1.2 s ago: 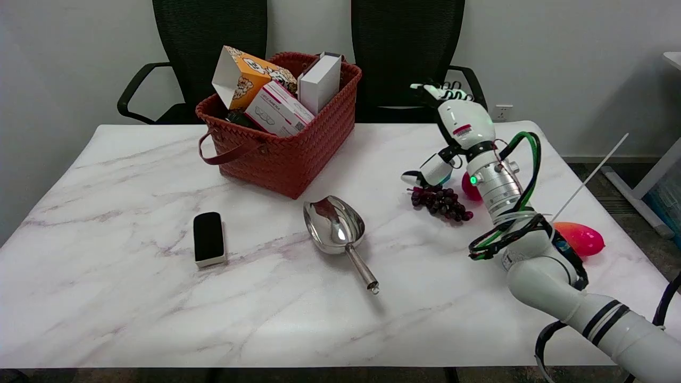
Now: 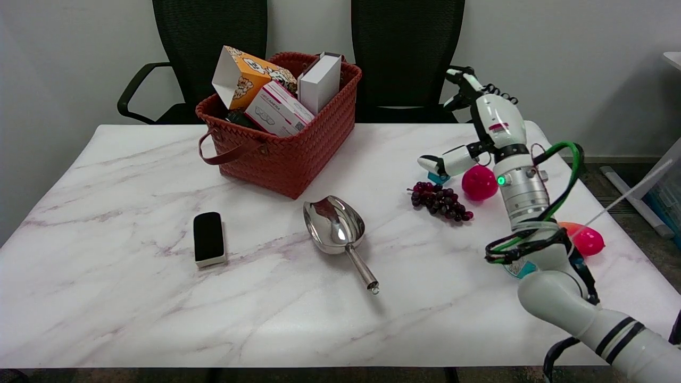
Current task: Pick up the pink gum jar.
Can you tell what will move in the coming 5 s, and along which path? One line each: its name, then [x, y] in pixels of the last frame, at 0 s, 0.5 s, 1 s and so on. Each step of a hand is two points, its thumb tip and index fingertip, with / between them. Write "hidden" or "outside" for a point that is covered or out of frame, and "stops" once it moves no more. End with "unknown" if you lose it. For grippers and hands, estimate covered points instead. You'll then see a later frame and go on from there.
five-fingered robot hand: [419, 160]/[449, 67] [429, 169]/[491, 69] [448, 187]/[536, 91] [474, 199]/[568, 126] [496, 209]/[581, 152] [503, 219]/[578, 171] [500, 227]/[566, 187] [493, 234]/[552, 195] [489, 237]/[546, 198] [494, 237]/[538, 204] [504, 234]/[526, 210]

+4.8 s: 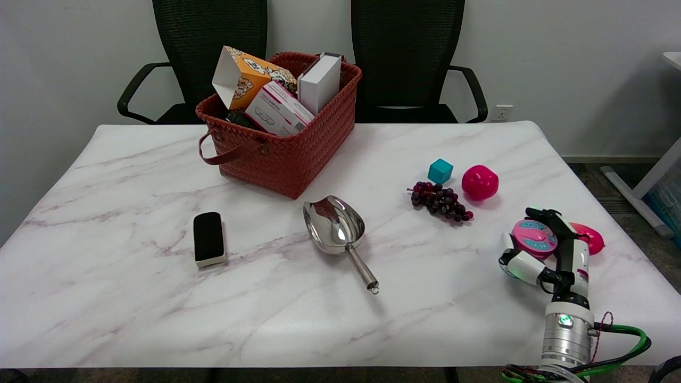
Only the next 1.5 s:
pink gum jar: [528, 250] [527, 248] [517, 220] [510, 198]
five-fingered robot hand: [504, 235]/[527, 211] [503, 233]/[524, 210] [494, 204]/[514, 182] [486, 181]/[507, 161]

